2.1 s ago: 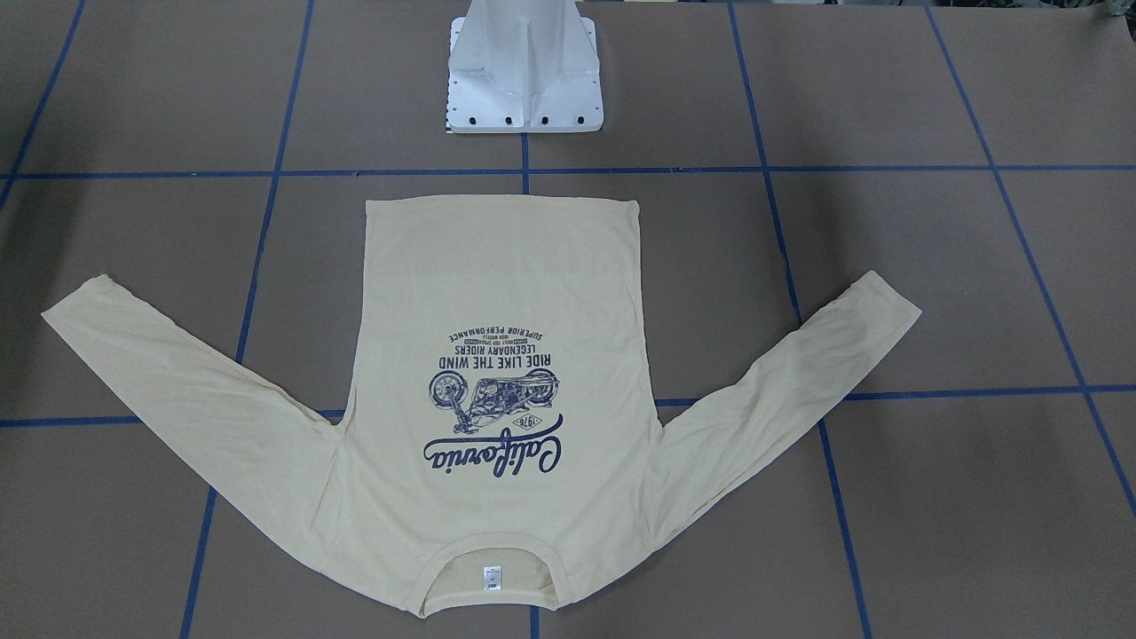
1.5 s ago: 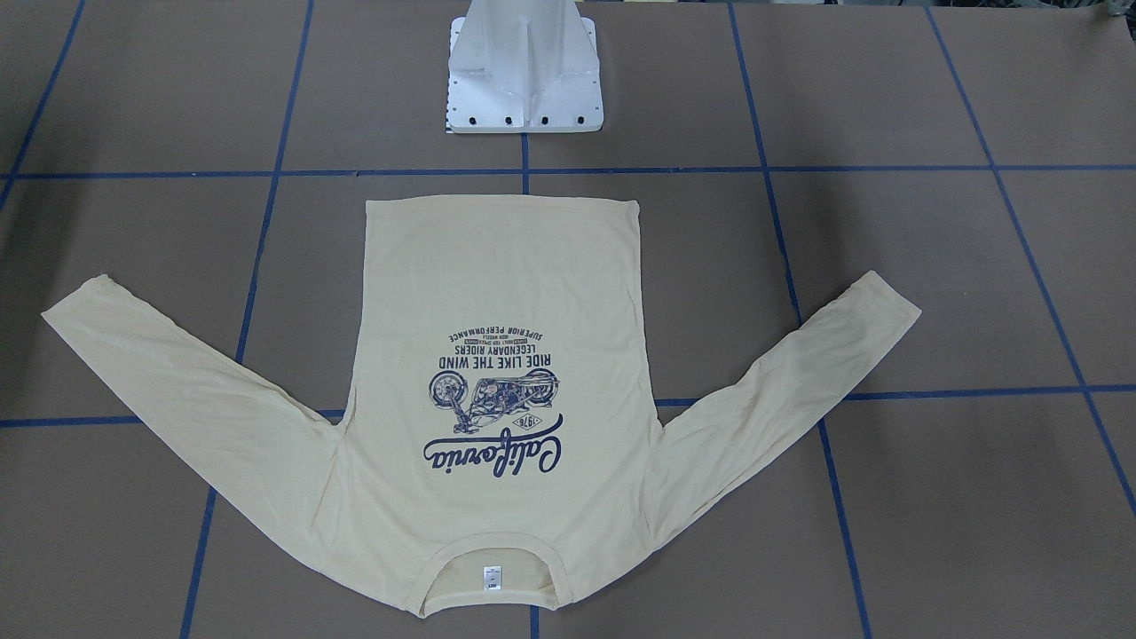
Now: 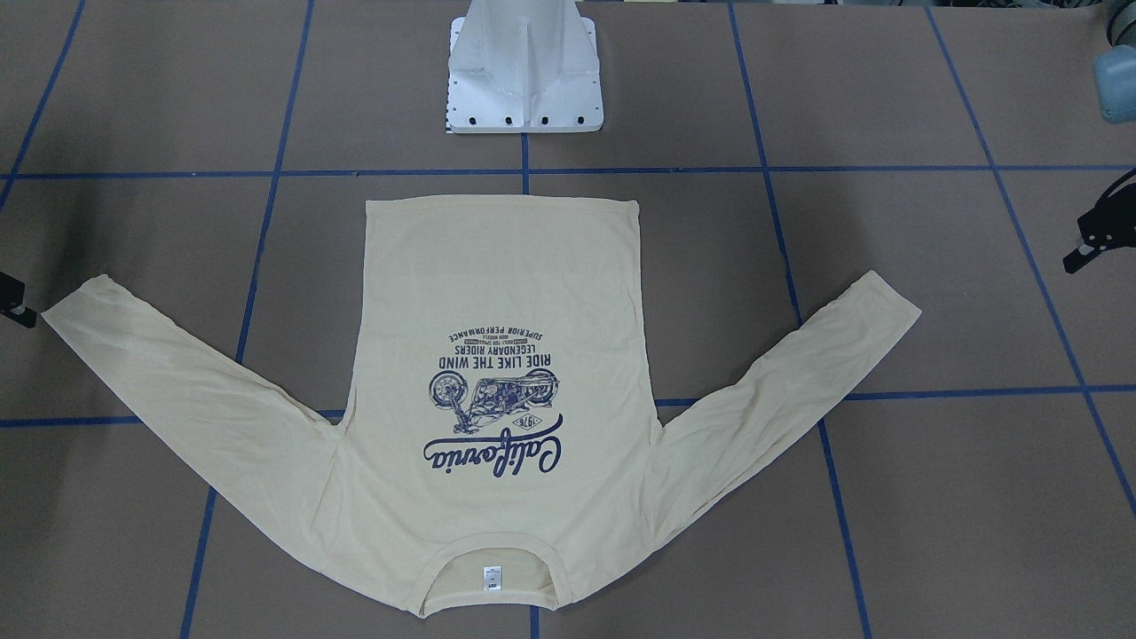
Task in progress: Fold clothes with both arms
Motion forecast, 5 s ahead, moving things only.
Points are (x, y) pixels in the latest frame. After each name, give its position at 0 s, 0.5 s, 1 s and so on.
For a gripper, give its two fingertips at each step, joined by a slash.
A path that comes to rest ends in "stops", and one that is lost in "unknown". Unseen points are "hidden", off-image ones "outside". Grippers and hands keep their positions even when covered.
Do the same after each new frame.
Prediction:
cream long-sleeve printed shirt: (485, 419) (485, 419) (485, 419) (485, 419) (485, 419) (485, 419) (485, 419) (487, 419) (492, 420) (505, 421) (519, 422)
robot's right gripper: (29, 323)/outside (97, 325)/(34, 338) (95, 307)/(33, 317) (106, 300)/(46, 308) (106, 303)/(60, 308) (109, 303)/(66, 307) (92, 302)/(91, 302) (115, 302)/(113, 302) (193, 330)/(191, 330) (271, 339)/(269, 340) (397, 390)/(395, 391)

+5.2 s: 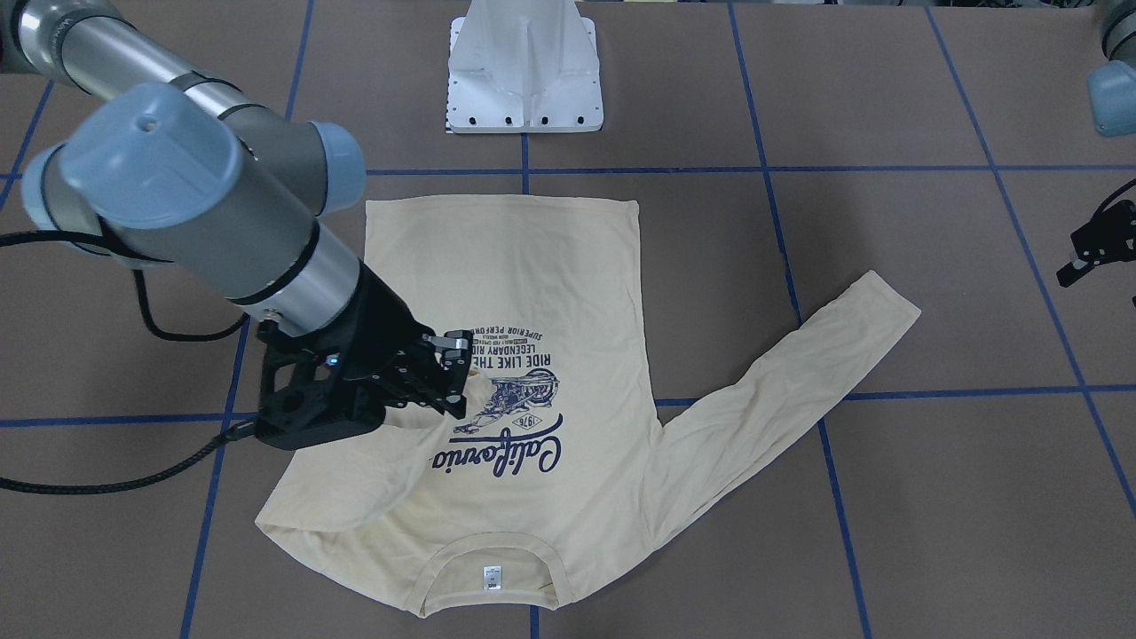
robot's left gripper: (1132, 307)/(1062, 283) (1133, 311)/(1063, 287) (1134, 316)/(1063, 293) outside/(1065, 308) outside/(1066, 317) outside/(1066, 318) (1102, 347)/(1033, 331) (1031, 340)/(970, 336) (950, 322)/(897, 325) (930, 313)/(879, 319) (928, 307)/(877, 314)
robot's right gripper: (453, 410)/(451, 411) (533, 412)/(531, 413) (555, 417)/(553, 417) (572, 424)/(570, 424) (595, 435)/(584, 437) (642, 426)/(575, 434) (650, 422)/(575, 427) (618, 414)/(543, 418) (585, 400)/(510, 403) (477, 367)/(399, 369) (333, 341)/(250, 347)

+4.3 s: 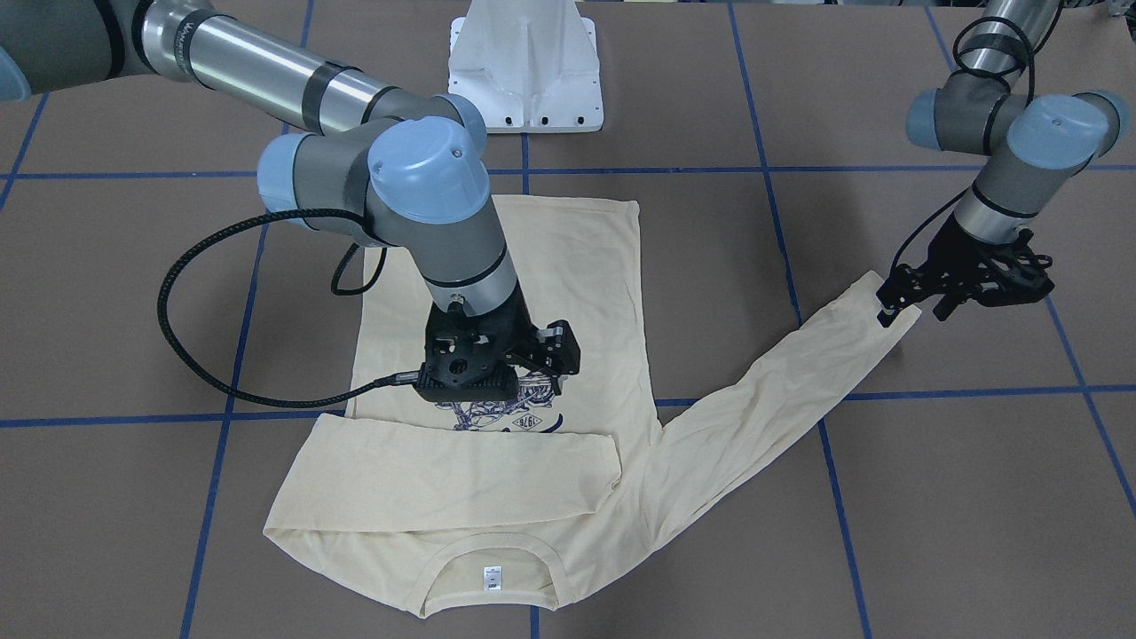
cream long-sleeve printed shirt: (527, 421) (527, 421) (527, 421) (527, 420) (527, 420) (527, 419) (525, 419) (523, 419) (505, 419) (494, 418) (492, 417)
robot's left gripper: (929, 316)/(878, 322) (931, 309)/(879, 315) (923, 304)/(874, 310) (914, 303)/(880, 307) (899, 301)/(888, 303) (890, 285)/(889, 285) (851, 264)/(850, 264) (805, 287)/(804, 287) (680, 304)/(680, 304) (504, 309)/(503, 309) (479, 384)/(478, 384)
robot's right gripper: (521, 379)/(444, 381) (366, 344)/(284, 349) (301, 342)/(217, 349) (293, 342)/(208, 349) (290, 342)/(205, 349) (279, 342)/(195, 348) (216, 323)/(133, 327) (145, 285)/(61, 291) (115, 271)/(32, 277) stops

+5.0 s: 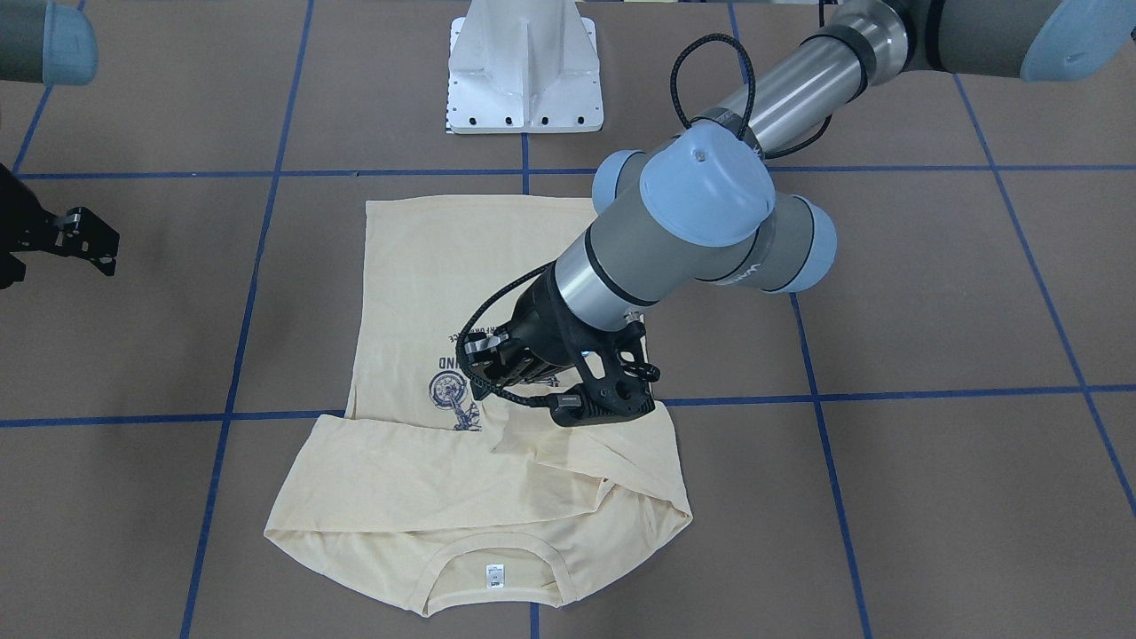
robot's left gripper: (478, 390)/(478, 390) (444, 397)/(443, 397) (413, 353)/(413, 353) (403, 343)/(402, 343) (400, 340)/(381, 337) (418, 337)/(353, 322) (488, 323)/(427, 309) (578, 292)/(519, 284) (658, 272)/(601, 266) (685, 265)/(629, 261) (682, 259)/(626, 254)
robot's right gripper: (110, 270)/(27, 276) (114, 272)/(31, 277) (115, 274)/(33, 280) (115, 275)/(33, 280) (115, 277)/(33, 282) (122, 280)/(41, 285) (181, 284)/(106, 285) (291, 273)/(227, 272) (372, 234)/(313, 232) (406, 212)/(350, 211) (399, 213)/(344, 209)

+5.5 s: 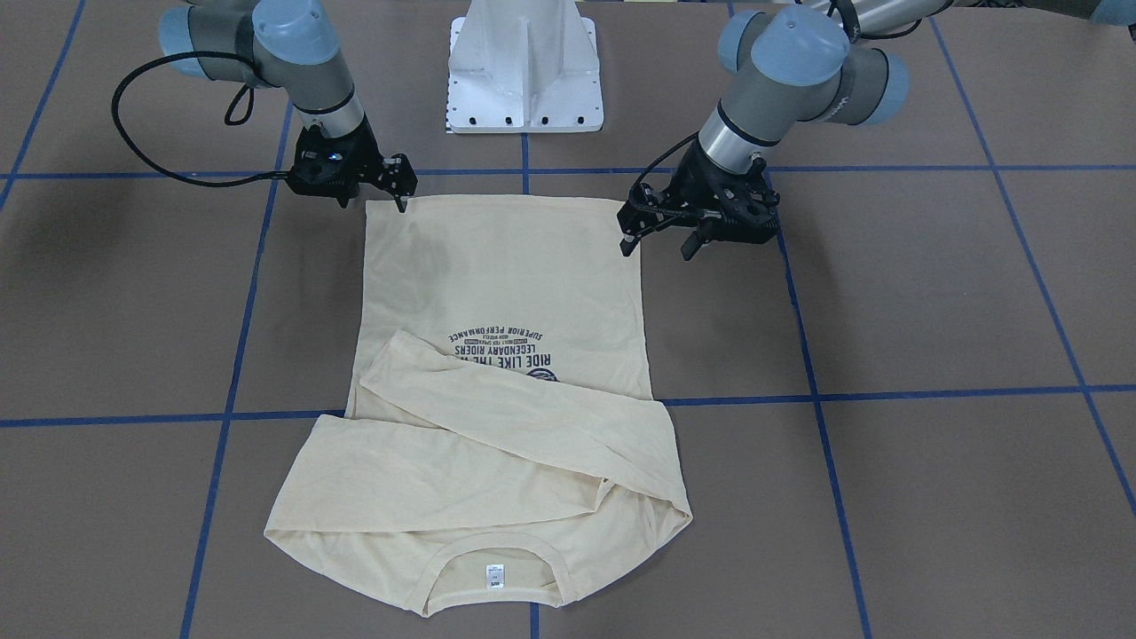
robot's left gripper: (681, 258)/(625, 253) (680, 257)/(625, 252) (679, 257)/(624, 252) (676, 254)/(620, 249) (674, 253)/(619, 248) (674, 253)/(619, 248) (667, 245)/(613, 243) (656, 223)/(604, 227) (646, 208)/(602, 212) stops
robot's right gripper: (402, 210)/(349, 206) (401, 212)/(366, 210) (398, 216)/(364, 213) (395, 220)/(359, 217) (391, 219)/(368, 217) (381, 216)/(380, 216) stops

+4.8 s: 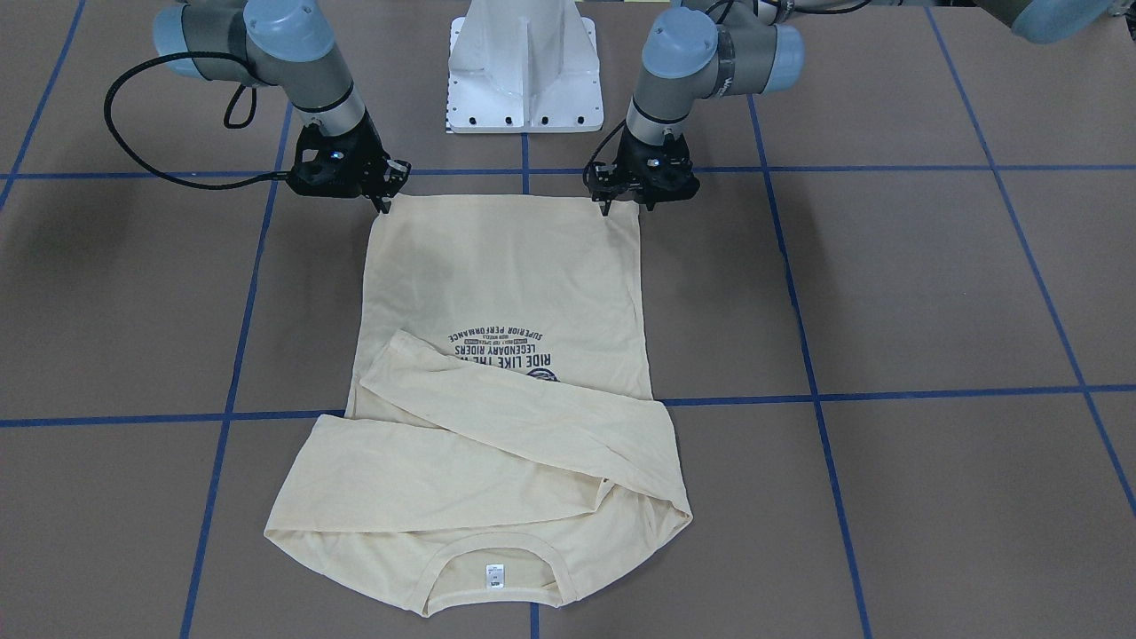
cream long-sleeve printed shirt: (492, 417) (492, 417) (492, 417) (491, 416) (490, 415) (490, 410) (488, 393) (486, 376) (484, 357) (483, 325) (483, 307)
robot's left gripper: (646, 209)/(604, 213) (650, 210)/(611, 215) (650, 209)/(616, 215) (640, 211)/(623, 213) (630, 207)/(628, 207) (619, 187)/(617, 187) (606, 169)/(604, 169) (601, 159)/(599, 159) (604, 134)/(603, 134) (613, 103)/(612, 103) (610, 110)/(609, 110)
robot's right gripper: (386, 211)/(385, 211) (387, 210)/(386, 210) (386, 210)/(385, 210) (384, 211)/(384, 211) (383, 212)/(382, 212) (382, 205)/(381, 205) (387, 193)/(386, 193) (383, 177)/(382, 177) (379, 140)/(378, 140) (386, 107)/(385, 107) (379, 129)/(378, 129)

